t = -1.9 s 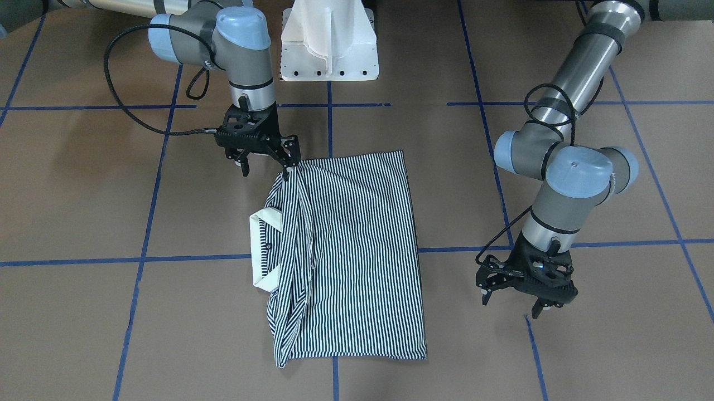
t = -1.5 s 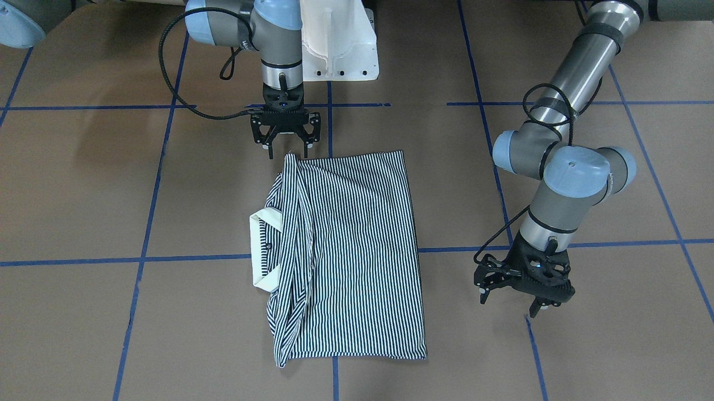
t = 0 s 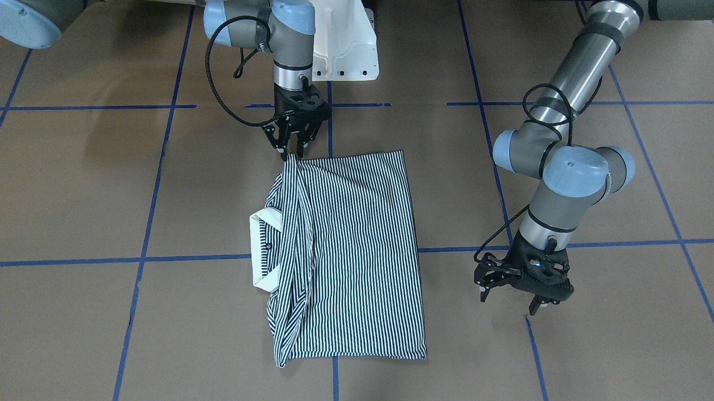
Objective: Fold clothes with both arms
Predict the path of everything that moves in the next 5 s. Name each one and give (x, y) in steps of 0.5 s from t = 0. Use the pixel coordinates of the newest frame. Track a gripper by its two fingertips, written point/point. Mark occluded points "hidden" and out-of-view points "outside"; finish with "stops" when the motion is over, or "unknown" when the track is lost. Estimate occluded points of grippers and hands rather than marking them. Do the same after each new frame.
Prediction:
striped shirt with white collar: (345, 258) (345, 258) (344, 258) (339, 254) (331, 249) (326, 245) stops
robot's left gripper: (529, 312)/(484, 299) (529, 311)/(484, 298) (530, 309)/(485, 296) (530, 308)/(485, 296) (529, 308)/(484, 295) (496, 287)/(454, 275) (427, 200)/(391, 190) (392, 149)/(365, 148) (387, 148)/(371, 150) (384, 145)/(369, 147) (379, 141)/(367, 143)
robot's right gripper: (300, 157)/(285, 160) (293, 159)/(290, 160) (285, 161)/(285, 161) (258, 154)/(258, 154) (264, 138)/(255, 140) (287, 130)/(251, 136) (281, 132)/(247, 136) (275, 137)/(242, 140) stops

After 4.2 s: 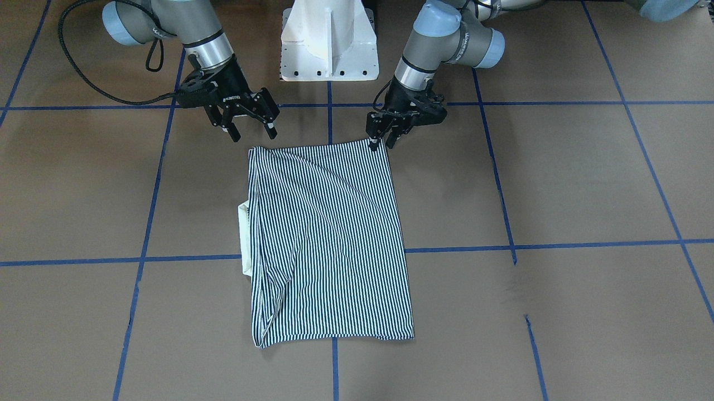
robot's left gripper: (387, 148)/(372, 150) (381, 142)/(367, 144) (373, 142)/(372, 142) stops
robot's right gripper: (274, 139)/(240, 141) (273, 139)/(240, 142) (273, 140)/(240, 142) (273, 140)/(240, 142) (283, 150)/(258, 143) (285, 159)/(261, 149) (289, 161)/(265, 150) (288, 166)/(264, 153) (286, 168)/(262, 156) (285, 169)/(263, 158) (279, 167)/(275, 165)

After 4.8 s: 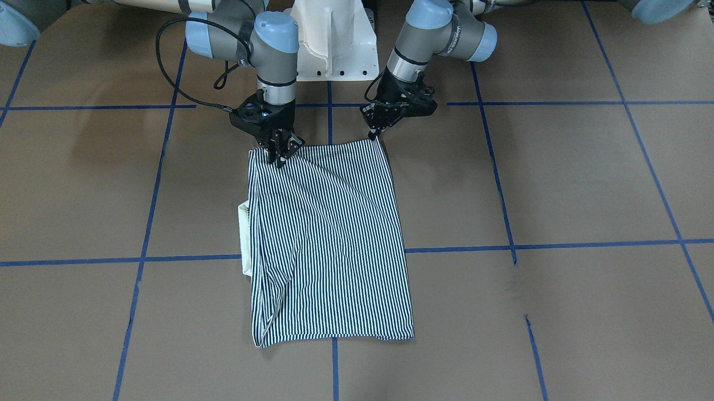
striped shirt with white collar: (326, 245) (326, 245) (326, 245) (326, 245) (326, 245) (326, 245) (326, 244) (327, 234) (328, 225) (330, 206) (336, 164)
robot's left gripper: (371, 140)/(371, 140) (371, 139)/(370, 140) (371, 139)/(370, 139) (371, 139)/(370, 139) (371, 140)/(371, 140) (372, 140)/(372, 140) (373, 140)/(372, 140) (372, 140)/(372, 140) (370, 135)/(370, 135) (373, 81)/(372, 81) (385, 54)/(384, 54)
robot's right gripper: (283, 168)/(271, 161) (276, 167)/(276, 167) (281, 169)/(268, 163) (289, 170)/(259, 156) (288, 171)/(257, 155) (287, 171)/(258, 157) (284, 170)/(270, 163) (278, 168)/(277, 168) (283, 165)/(281, 165) (279, 126)/(278, 126) (279, 97)/(278, 96)

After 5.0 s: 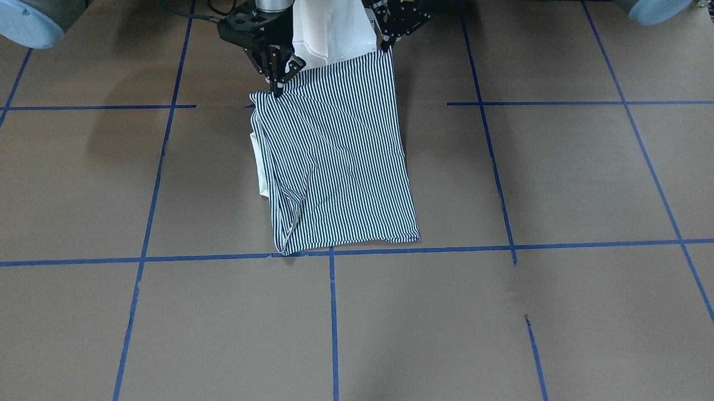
striped shirt with white collar: (336, 163) (338, 179) (339, 193) (340, 200) stops
robot's left gripper: (385, 52)/(384, 52) (392, 91)/(391, 91) (405, 142)/(404, 142) (408, 197)/(408, 198) (415, 220)/(414, 221) (429, 217)/(410, 217) (446, 202)/(405, 198) (446, 200)/(405, 196) (445, 200)/(405, 196) (445, 199)/(404, 195) (443, 196)/(402, 190)
robot's right gripper: (278, 96)/(277, 96) (293, 117)/(291, 117) (310, 175)/(308, 175) (307, 207)/(306, 206) (305, 215)/(304, 214) (317, 218)/(298, 210) (332, 208)/(296, 192) (331, 199)/(294, 185) (320, 211)/(284, 198) (297, 254)/(258, 239) (286, 265)/(243, 252)

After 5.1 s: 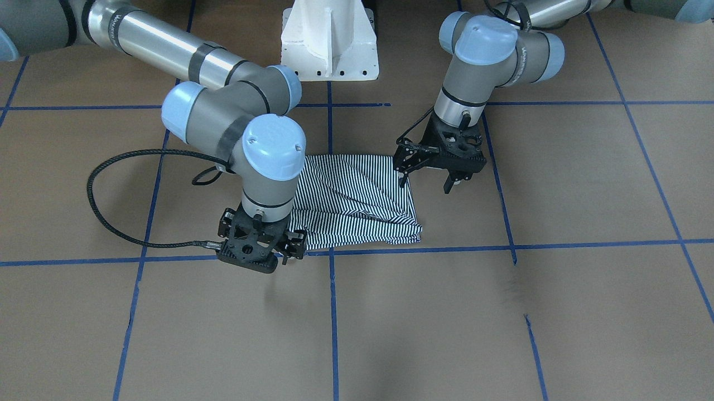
robot's left gripper: (445, 191)/(404, 185) (507, 158)/(463, 147) (616, 147)/(567, 135) (678, 156)/(629, 148) outside outside stops
robot's right gripper: (281, 260)/(236, 247) (157, 215)/(103, 214) outside outside outside outside outside stops

